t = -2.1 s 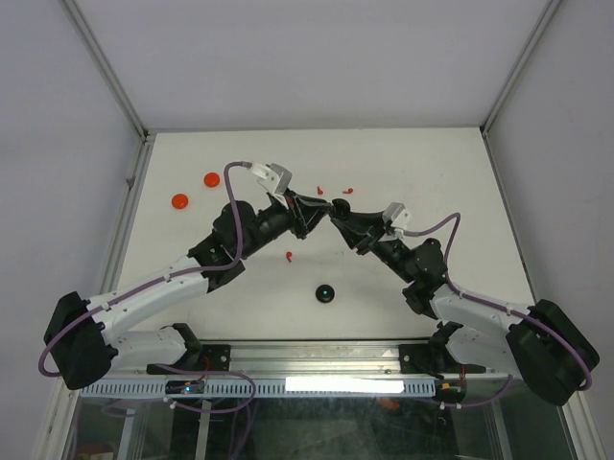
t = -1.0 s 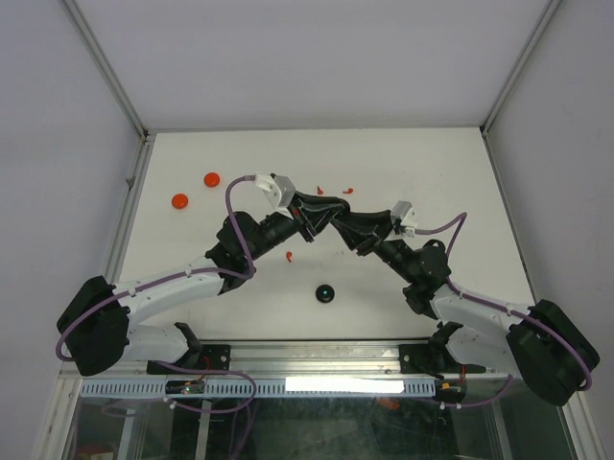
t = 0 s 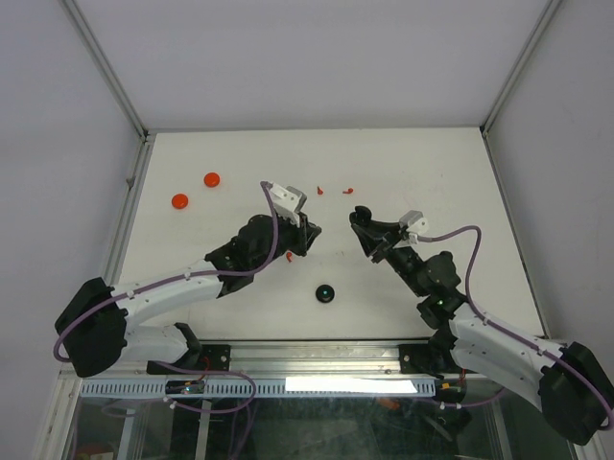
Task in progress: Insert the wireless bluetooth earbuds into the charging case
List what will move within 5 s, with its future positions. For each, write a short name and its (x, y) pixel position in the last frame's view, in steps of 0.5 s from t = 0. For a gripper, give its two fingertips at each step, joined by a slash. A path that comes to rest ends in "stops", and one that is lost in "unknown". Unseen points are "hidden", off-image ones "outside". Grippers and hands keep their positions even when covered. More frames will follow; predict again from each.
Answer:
black charging case: (361, 216) (363, 221) (363, 223) (363, 223) (363, 224) (362, 225) (357, 225) (347, 213) (340, 206) stops
black earbud: (319, 230) hidden hidden (309, 258) (309, 257) (309, 256) (309, 243) hidden (326, 197) hidden hidden
robot's left gripper: (316, 227)/(320, 229) (311, 248)/(315, 250) (305, 252)/(314, 255) (306, 252)/(316, 256) (307, 252)/(315, 255) (309, 253)/(313, 255) (308, 234)/(312, 235) (311, 203)/(315, 204) (322, 191)/(326, 193) (339, 194)/(342, 197) (342, 200)/(345, 203)
robot's right gripper: (353, 222)/(359, 218) (356, 228)/(361, 224) (356, 229)/(361, 225) (356, 229)/(362, 225) (356, 231)/(362, 227) (356, 232)/(361, 228) (351, 232)/(356, 228) (341, 220)/(346, 215) (334, 213)/(339, 208) stops

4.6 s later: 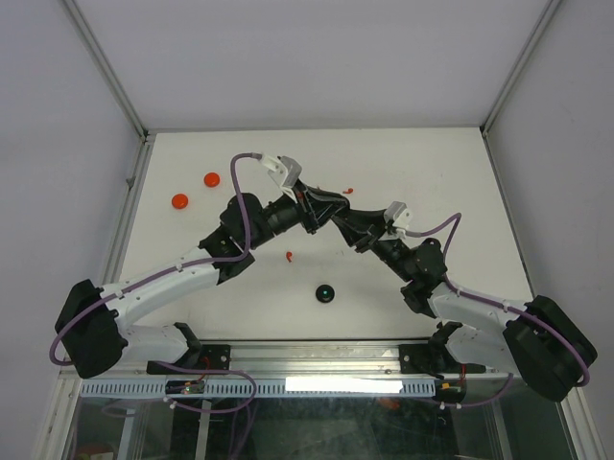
robot's left gripper: (342, 197)/(346, 200) (341, 200)/(344, 203) (340, 200)/(344, 203) (333, 201)/(338, 204) (333, 204)/(338, 206) (329, 206)/(338, 209) (326, 212)/(344, 219) (325, 202)/(341, 211) (331, 204)/(347, 213) (341, 212)/(354, 223) (325, 204)/(342, 214)

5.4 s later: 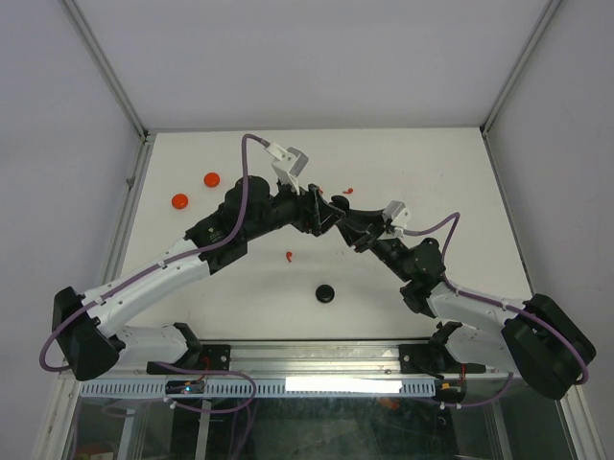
black charging case: (339, 205) (339, 205) (338, 206) (334, 208) (326, 212) (321, 219) (318, 238) (334, 250) (350, 275) (350, 281) (349, 287)
robot's left gripper: (327, 203)/(344, 213) (334, 210)/(349, 221) (340, 211)/(354, 222) (316, 191)/(333, 201) (321, 207)/(334, 216) (323, 215)/(330, 224) (320, 210)/(324, 222) (272, 197)/(295, 204) (220, 202)/(255, 204) (213, 206)/(248, 206) (206, 212)/(239, 209)
robot's right gripper: (332, 212)/(336, 207) (331, 213)/(336, 208) (330, 212)/(335, 207) (328, 216)/(332, 211) (318, 221)/(322, 215) (315, 225)/(318, 219) (313, 242)/(315, 237) (333, 252)/(337, 249) (346, 282)/(351, 281) (340, 292)/(349, 291) (351, 281)/(372, 278)

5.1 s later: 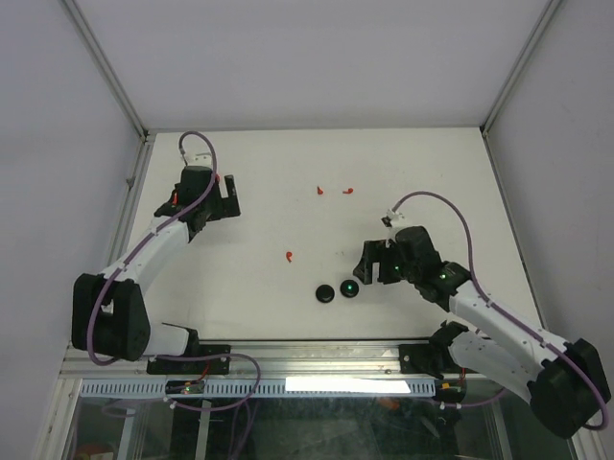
red charging case: (211, 179) hidden (211, 179) (213, 183) (223, 194) (253, 208) (284, 225) (301, 232) (308, 236) (310, 237) (313, 242)
robot's left gripper: (202, 211)/(235, 206) (196, 183)/(224, 174) (200, 179)/(222, 172) (206, 181)/(219, 177) (214, 196)/(228, 192) (250, 208)/(265, 208) (278, 223)/(292, 229) (302, 225)/(312, 239) (307, 228)/(317, 244) (304, 225)/(319, 247) (298, 225)/(312, 249)
robot's right gripper: (355, 271)/(379, 267) (365, 254)/(393, 249) (363, 254)/(392, 249) (362, 256)/(391, 249) (358, 254)/(386, 246) (344, 250)/(371, 241) (329, 238)/(352, 229) (316, 229)/(334, 221) (306, 238)/(317, 232) (309, 236)/(312, 234) (317, 240)/(319, 236)

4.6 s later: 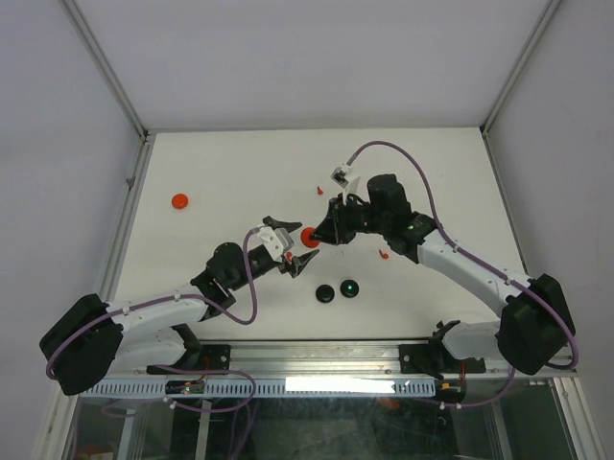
red charging case: (310, 237) (314, 243) (316, 248) (316, 249) (315, 250) (306, 246) (298, 242) (289, 238) (282, 236) stops
robot's left gripper: (302, 224)/(318, 249) (302, 231)/(313, 254) (314, 244)/(317, 263) (318, 249)/(318, 258) (318, 253)/(318, 258) (315, 253)/(315, 260) (311, 256)/(312, 263) (289, 242)/(293, 247) (281, 238)/(286, 242) stops
robot's right gripper: (311, 235)/(314, 233) (318, 242)/(319, 238) (317, 249)/(318, 244) (317, 253)/(317, 248) (317, 251)/(317, 246) (316, 250)/(317, 243) (319, 242)/(321, 232) (321, 212)/(330, 204) (318, 195)/(326, 192) (316, 188)/(323, 185) (317, 188)/(318, 187)

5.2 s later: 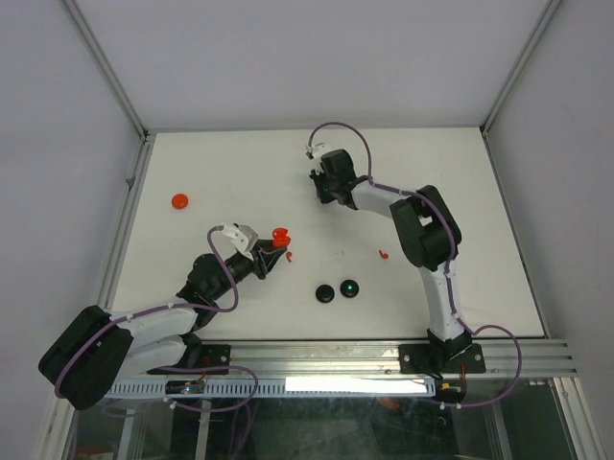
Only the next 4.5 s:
robot's right gripper: (318, 194)/(320, 194) (316, 231)/(319, 229) (322, 237)/(331, 230) (337, 225)/(347, 219) (336, 229)/(347, 224) (327, 224)/(339, 219) (319, 225)/(332, 222) (322, 225)/(333, 223) (325, 225)/(328, 225) (325, 224)/(328, 223)

